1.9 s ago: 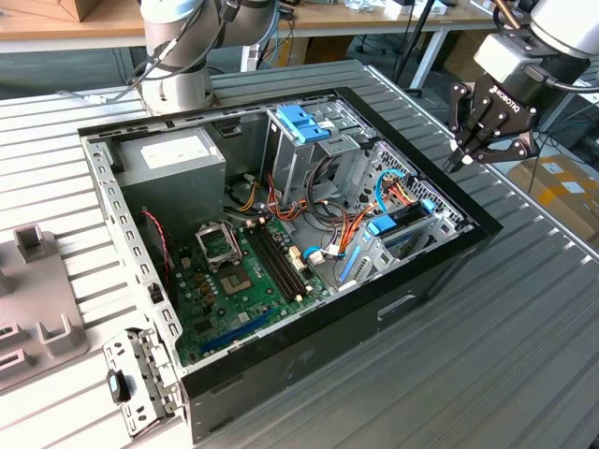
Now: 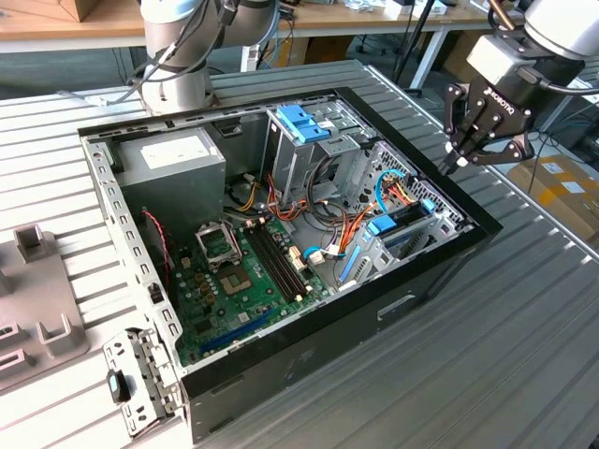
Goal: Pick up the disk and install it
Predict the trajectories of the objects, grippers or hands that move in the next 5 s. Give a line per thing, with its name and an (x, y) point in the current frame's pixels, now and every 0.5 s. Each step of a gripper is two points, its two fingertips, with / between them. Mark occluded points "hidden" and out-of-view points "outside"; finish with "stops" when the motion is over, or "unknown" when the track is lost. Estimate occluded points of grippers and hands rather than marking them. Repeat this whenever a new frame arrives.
gripper: (448, 168)/(448, 169) (447, 169)/(447, 169) (445, 170)/(445, 170) (445, 170)/(445, 171) (438, 163)/(452, 178) (435, 159)/(450, 177) (433, 158)/(449, 176) (431, 158)/(446, 176) (427, 159)/(443, 177) (425, 160)/(440, 178) (423, 161)/(438, 179)

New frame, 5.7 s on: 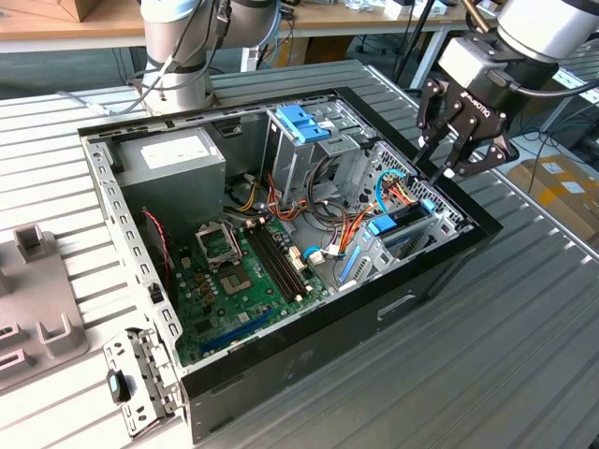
gripper: (421, 162)/(437, 181) (420, 163)/(436, 181) (420, 163)/(435, 182) (419, 164)/(434, 182) (419, 164)/(434, 183) (418, 165)/(433, 183) (417, 165)/(432, 183) (416, 166)/(431, 184) (413, 166)/(428, 184) (410, 169)/(424, 188) (409, 171)/(423, 189)

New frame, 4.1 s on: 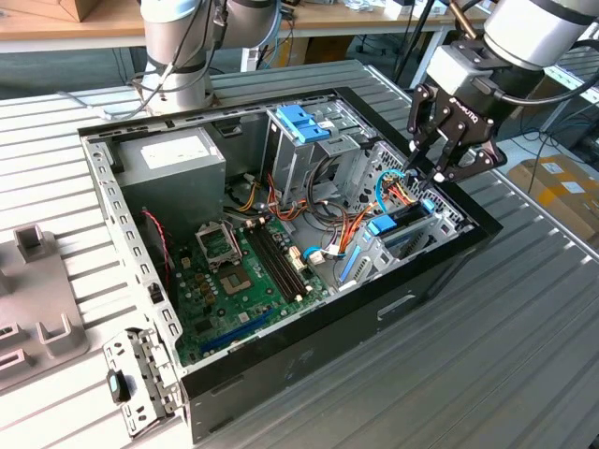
gripper: (412, 167)/(427, 185) (409, 170)/(424, 188) (409, 171)/(423, 189) (409, 171)/(423, 189) (413, 178)/(418, 183) stops

